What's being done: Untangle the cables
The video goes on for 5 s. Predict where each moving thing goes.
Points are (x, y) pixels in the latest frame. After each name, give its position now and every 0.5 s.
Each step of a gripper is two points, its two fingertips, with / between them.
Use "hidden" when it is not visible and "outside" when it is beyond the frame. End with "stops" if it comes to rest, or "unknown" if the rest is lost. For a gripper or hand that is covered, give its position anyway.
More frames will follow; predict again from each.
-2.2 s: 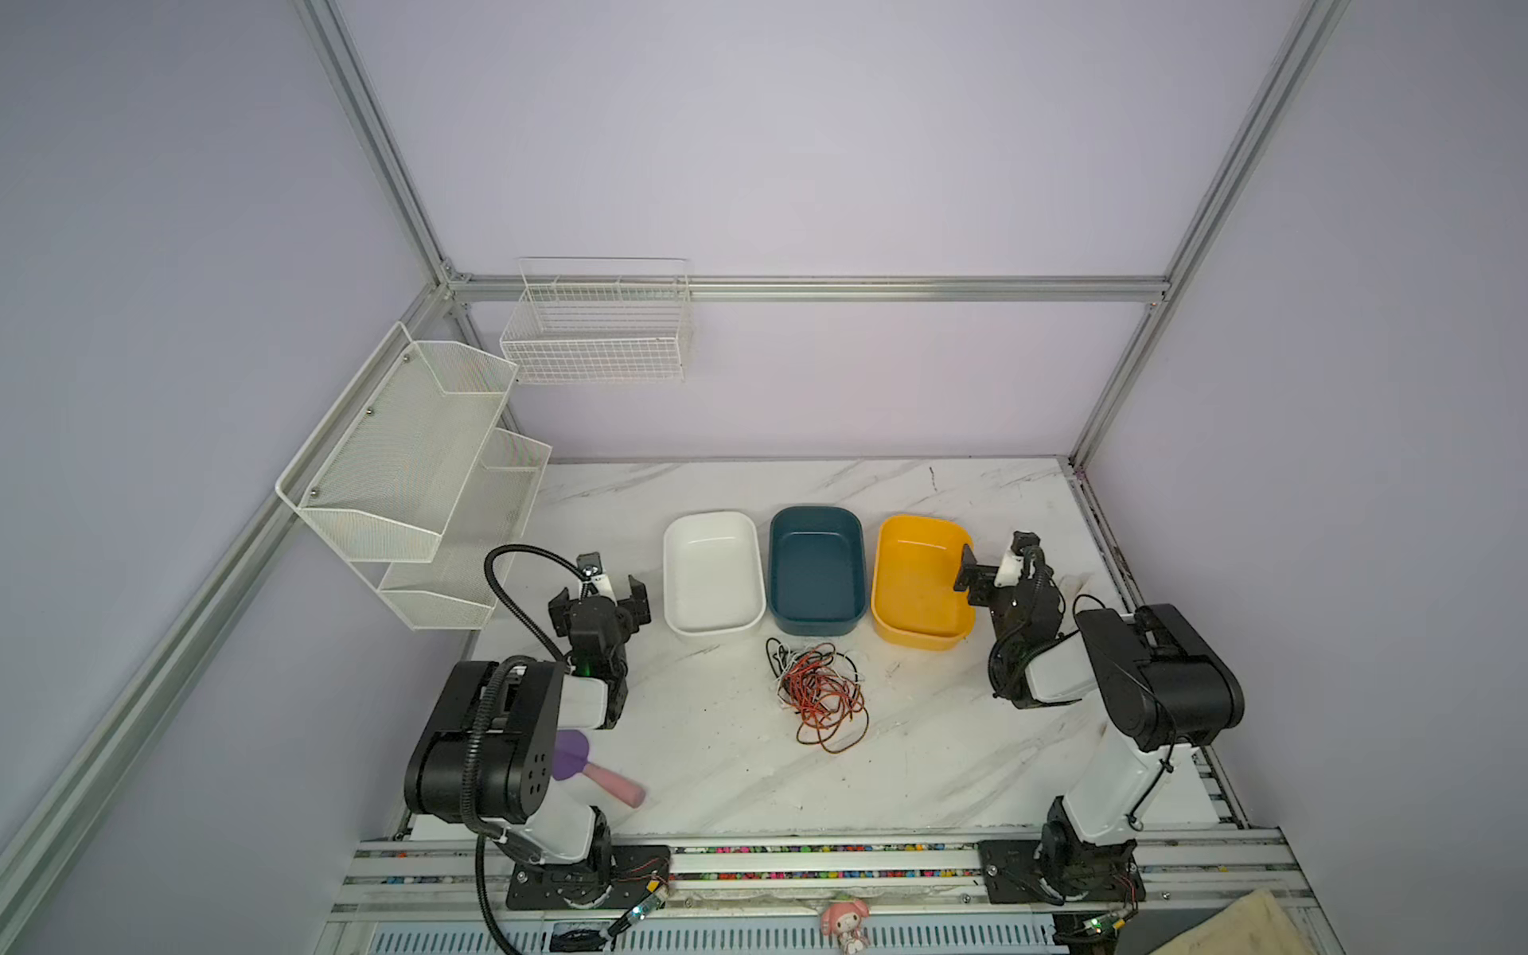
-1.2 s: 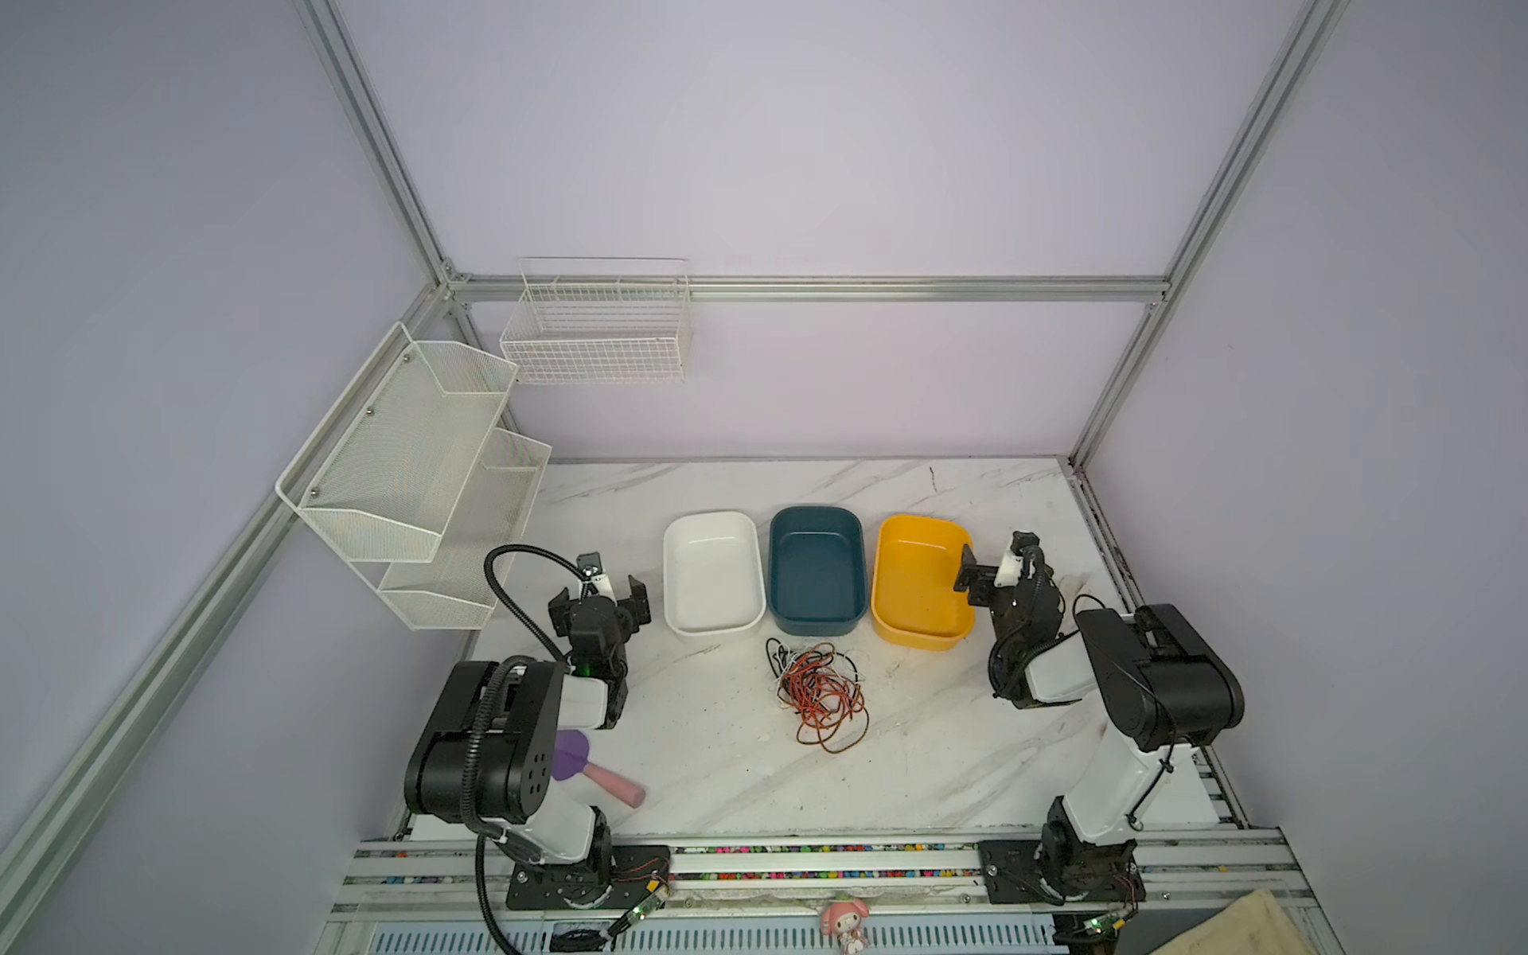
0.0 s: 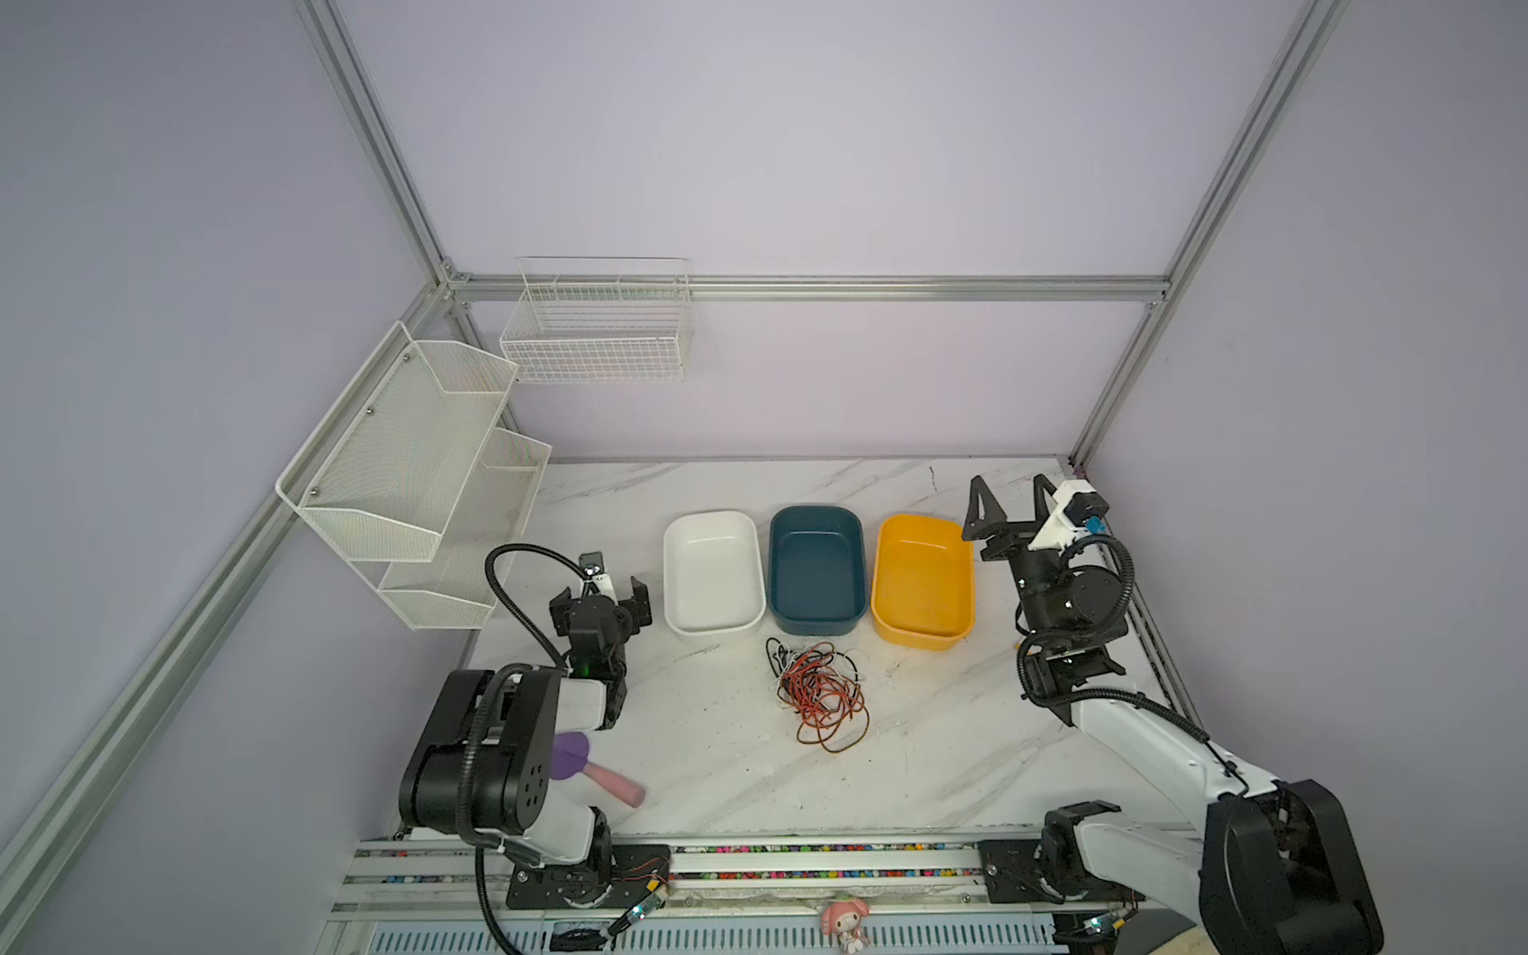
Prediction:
robot's left gripper: (572, 590)/(632, 581) (576, 546)/(636, 530) (602, 547)/(652, 524) (637, 599)/(690, 579) (648, 603)/(704, 592) (653, 606)/(709, 596) (656, 610)/(712, 600) (658, 617)/(714, 608) stops
robot's right gripper: (979, 479)/(1038, 478) (950, 463)/(990, 476) (848, 523)/(895, 520) (789, 605)/(834, 587) (772, 647)/(811, 625) (770, 644)/(802, 625) (782, 632)/(815, 616) (795, 650)/(826, 640) (801, 658)/(831, 649) (807, 661)/(835, 654) (817, 654)/(840, 648)

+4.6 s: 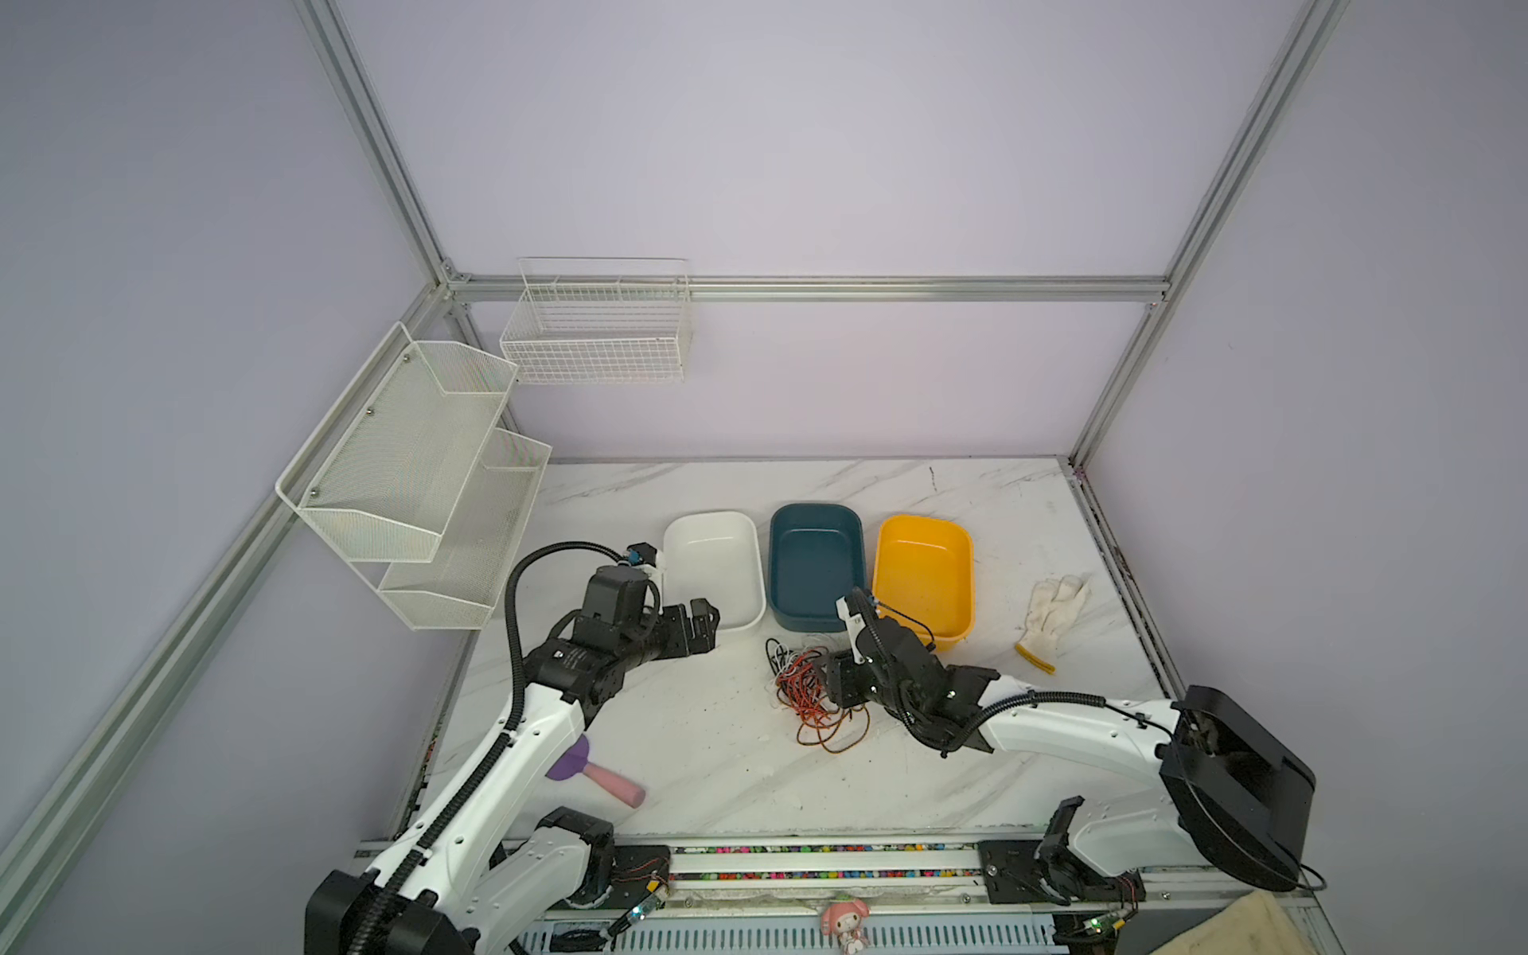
red cable: (814, 685) (814, 685) (812, 683) (806, 672) (796, 655) (808, 673) (809, 680) (803, 674) (804, 677) (800, 683) (795, 688)
red cable: (826, 700) (826, 700) (824, 696) (813, 678) (800, 647) (808, 649) (807, 639) (803, 629) (817, 610) (831, 592) (848, 573)
black cable: (809, 671) (809, 671) (809, 669) (806, 653) (800, 631) (808, 645) (809, 645) (805, 634) (814, 640) (817, 647) (818, 657)
robot's left gripper: (660, 623)/(717, 615) (660, 626)/(718, 619) (666, 626)/(724, 621) (683, 631)/(739, 627) (710, 641)/(762, 636) (729, 648)/(779, 645) (759, 674)/(807, 673) (778, 668)/(800, 667) (787, 667)/(791, 667) (779, 674)/(781, 674) (773, 677)/(774, 677)
robot's right gripper: (815, 663)/(841, 657) (816, 647)/(837, 641) (813, 641)/(827, 635) (817, 632)/(819, 631) (806, 604)/(808, 603) (825, 604)/(827, 603) (822, 598)/(824, 596) (822, 590)/(824, 589) (839, 569)/(841, 568) (863, 552)/(865, 551) (905, 530)/(907, 529)

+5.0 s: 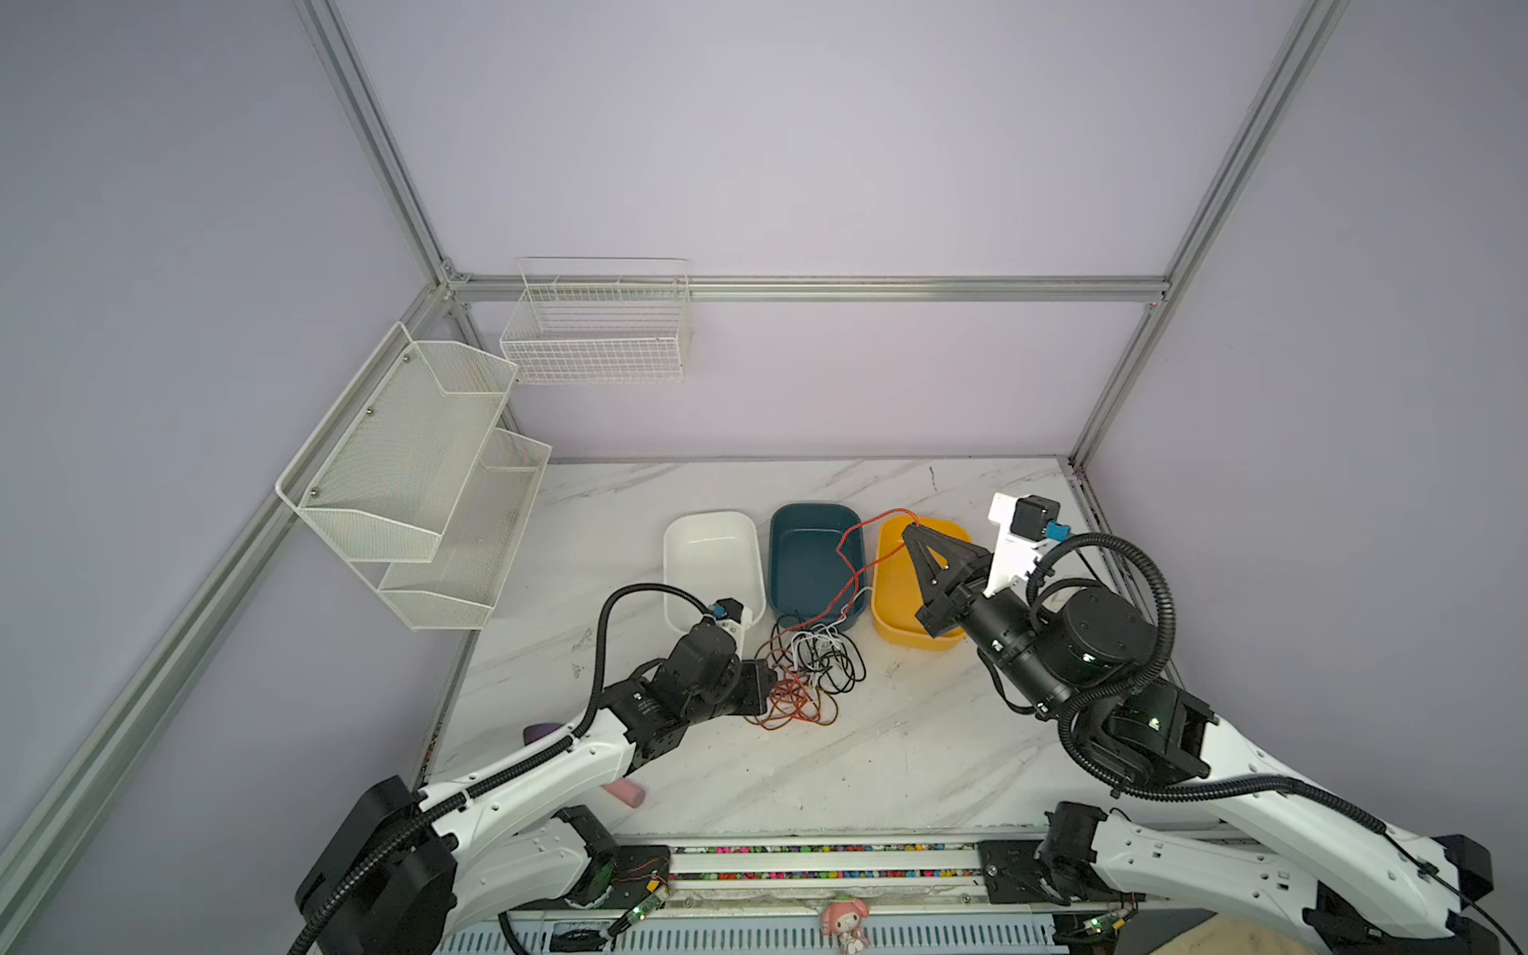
red cable: (850, 571) (859, 561) (843, 585) (822, 643) (823, 712) (819, 715) (817, 717) (821, 722) stops
robot's left gripper: (773, 677)/(774, 677) (775, 674)/(777, 674) (769, 676)/(770, 676) (772, 666)/(773, 666) (784, 655)/(785, 655) (793, 662)/(795, 662) (792, 659)/(795, 660) (788, 657)/(800, 662) (775, 646)/(795, 653) (742, 628)/(778, 640) (694, 616)/(758, 633)
robot's right gripper: (907, 528)/(910, 528) (916, 521)/(918, 520) (895, 548)/(898, 548) (862, 604)/(871, 602) (827, 620)/(854, 607) (803, 636)/(827, 619) (804, 643)/(823, 629) (824, 624)/(826, 623) (821, 620)/(825, 617) (785, 682)/(800, 673) (784, 693)/(800, 684)

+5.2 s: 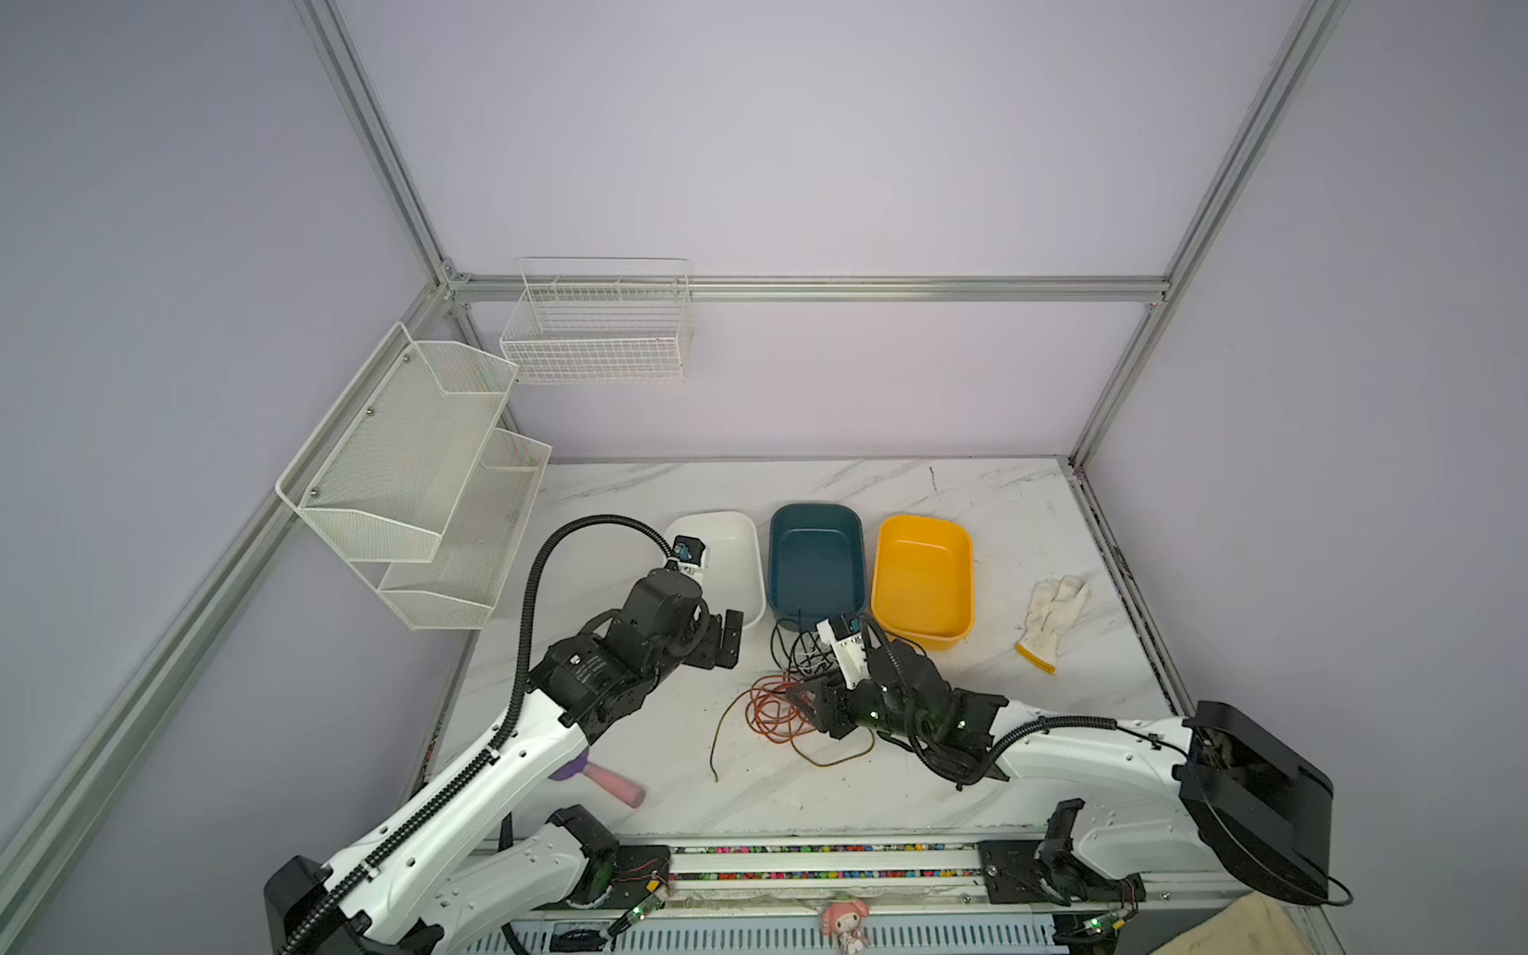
red cable: (778, 711) (778, 711) (781, 699) (791, 662) (810, 587) (859, 518) (912, 494) (949, 491) (951, 537) (924, 582) (920, 594)
robot's left gripper: (672, 605)/(738, 619) (632, 569)/(703, 572) (633, 570)/(703, 573) (635, 570)/(705, 574) (658, 577)/(724, 586) stops
robot's right gripper: (788, 694)/(805, 684) (789, 703)/(804, 695) (791, 697)/(796, 695) (816, 637)/(817, 636) (835, 570)/(837, 568) (884, 498)/(887, 497) (935, 468)/(938, 468) (959, 470)/(961, 470) (955, 512)/(957, 512) (924, 558)/(927, 559) (918, 569)/(919, 570)

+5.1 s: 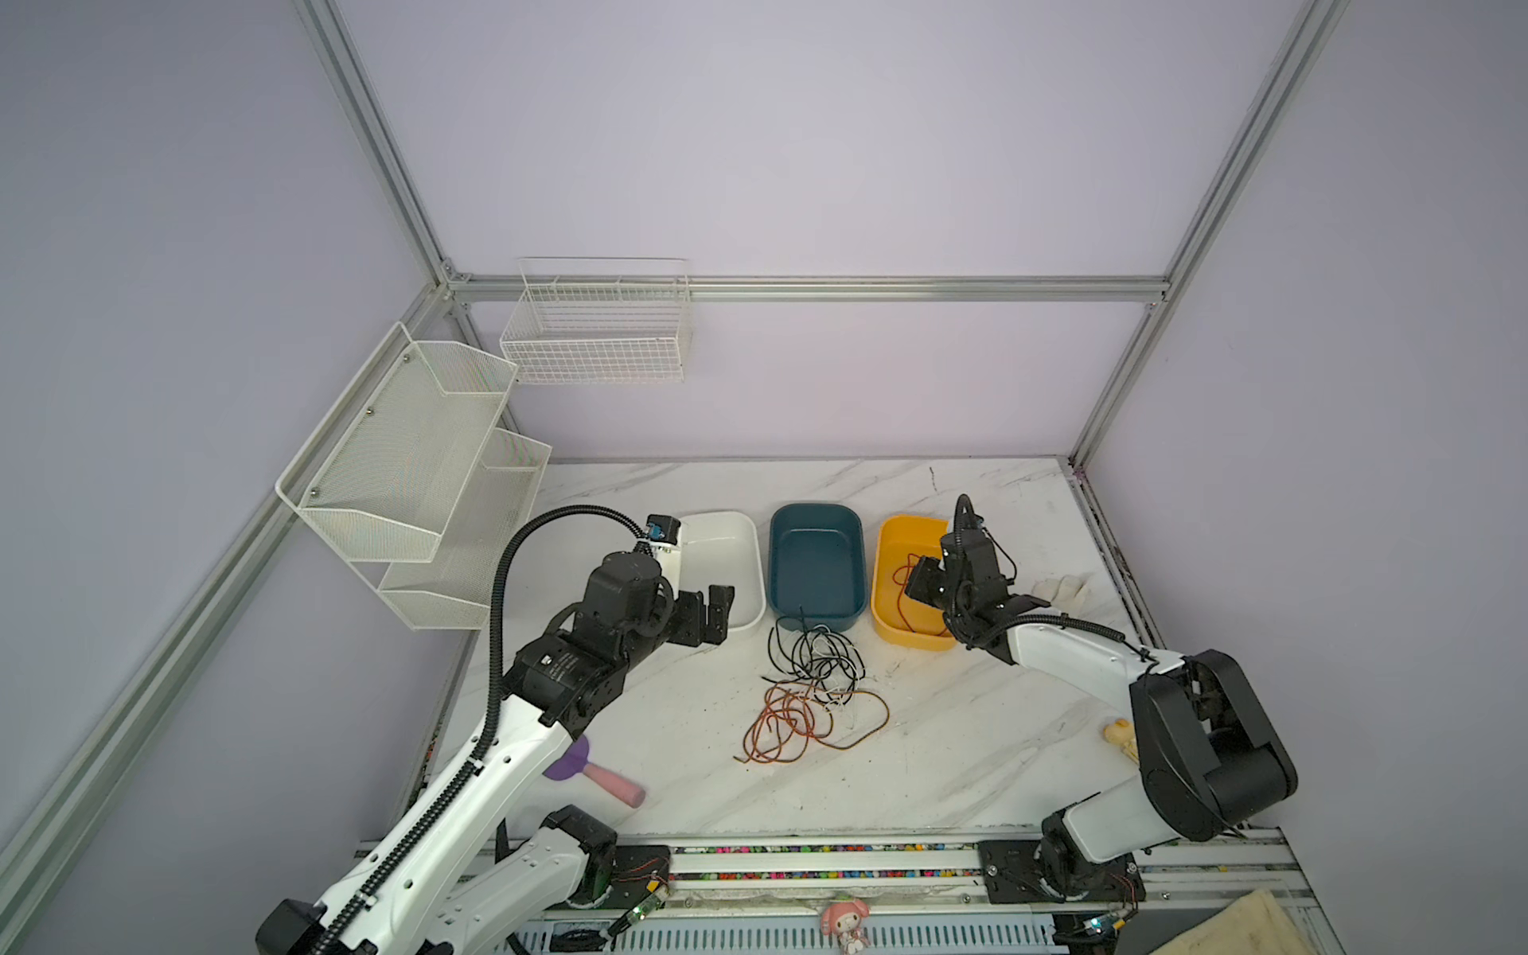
red cable: (836, 716) (836, 716) (836, 716) (836, 716) (833, 718) (824, 712) (812, 700) (816, 673) (841, 627) (880, 594) (916, 581)
robot's left gripper: (667, 581)/(732, 592) (683, 591)/(745, 600) (727, 660)/(783, 670) (753, 687)/(783, 693) (763, 698)/(778, 702) (770, 701)/(771, 701) (775, 679)/(777, 680) (790, 640)/(791, 641) (804, 603)/(806, 605) (873, 553)/(874, 554) (917, 532)/(919, 533)
robot's right gripper: (917, 568)/(922, 570) (919, 554)/(937, 561) (916, 535)/(948, 547) (908, 546)/(942, 555) (907, 551)/(941, 559) (901, 557)/(934, 563) (876, 575)/(906, 576) (847, 596)/(876, 590) (899, 572)/(936, 573) (990, 563)/(1042, 585) (1041, 574)/(1088, 605)

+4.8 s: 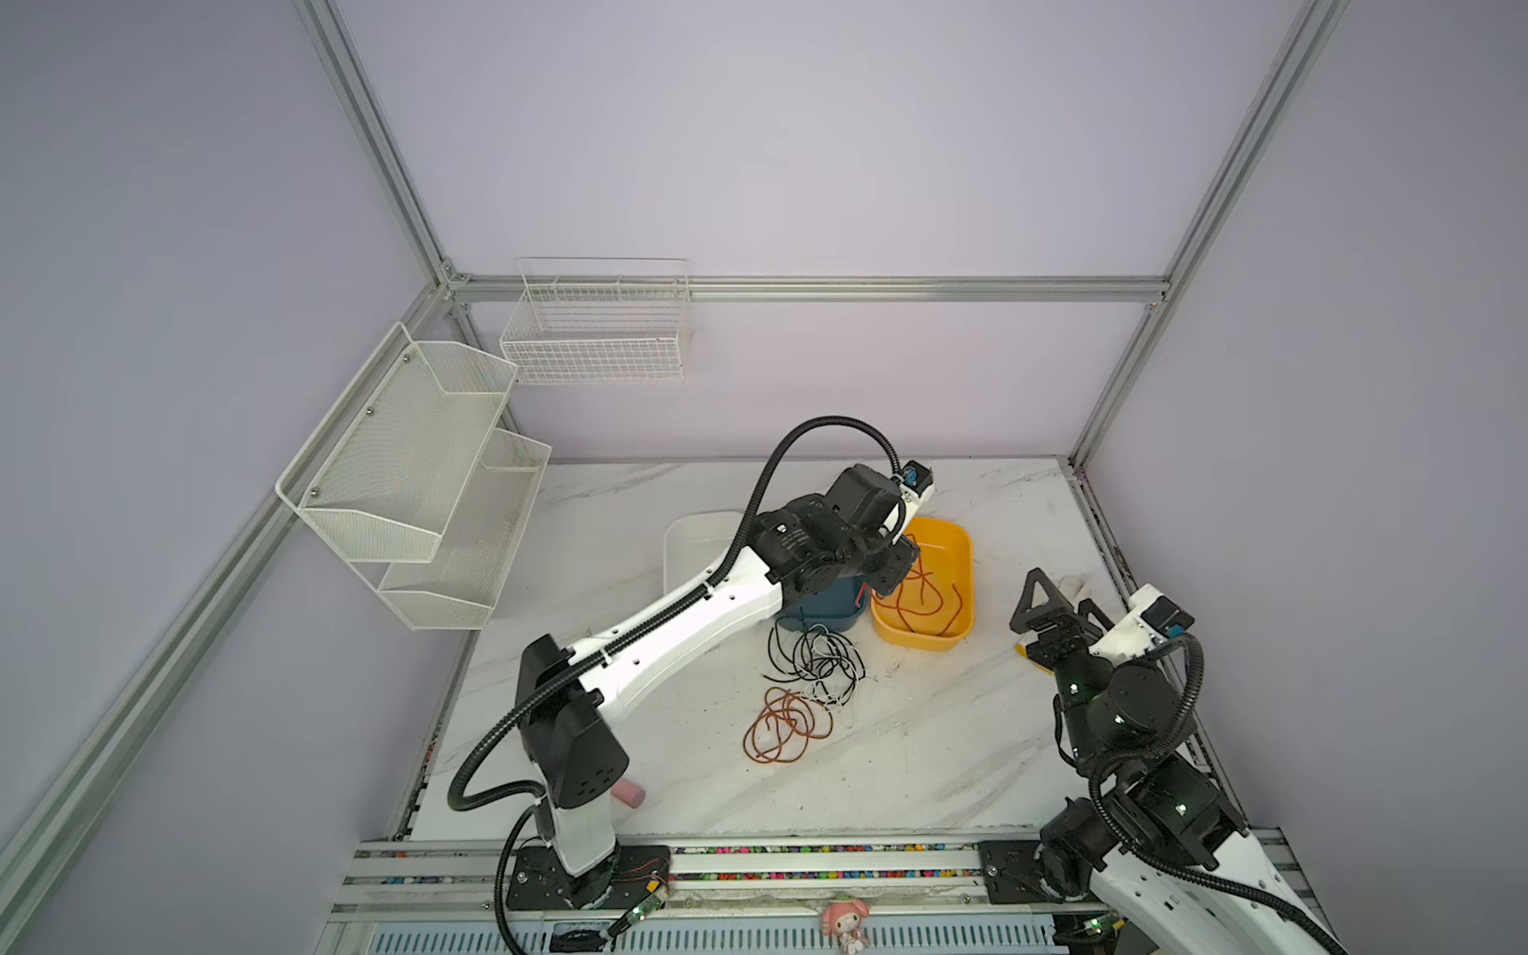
robot's left gripper: (902, 546)/(903, 547) (926, 521)/(928, 522) (920, 549)/(921, 549) (922, 563)/(923, 564) (921, 566)/(934, 571) (911, 540)/(952, 557) (900, 489)/(953, 516) (794, 513)/(855, 545) (680, 550)/(751, 575) (625, 558)/(701, 569) (629, 559)/(704, 571)
robot's right gripper: (1033, 571)/(1081, 601) (1041, 576)/(1089, 607) (1039, 576)/(1088, 607) (1030, 578)/(1079, 607) (1023, 578)/(1072, 606) (1019, 578)/(1069, 606) (985, 581)/(1038, 600) (885, 608)/(928, 603) (846, 633)/(876, 624) (825, 648)/(845, 640) (830, 646)/(837, 643)

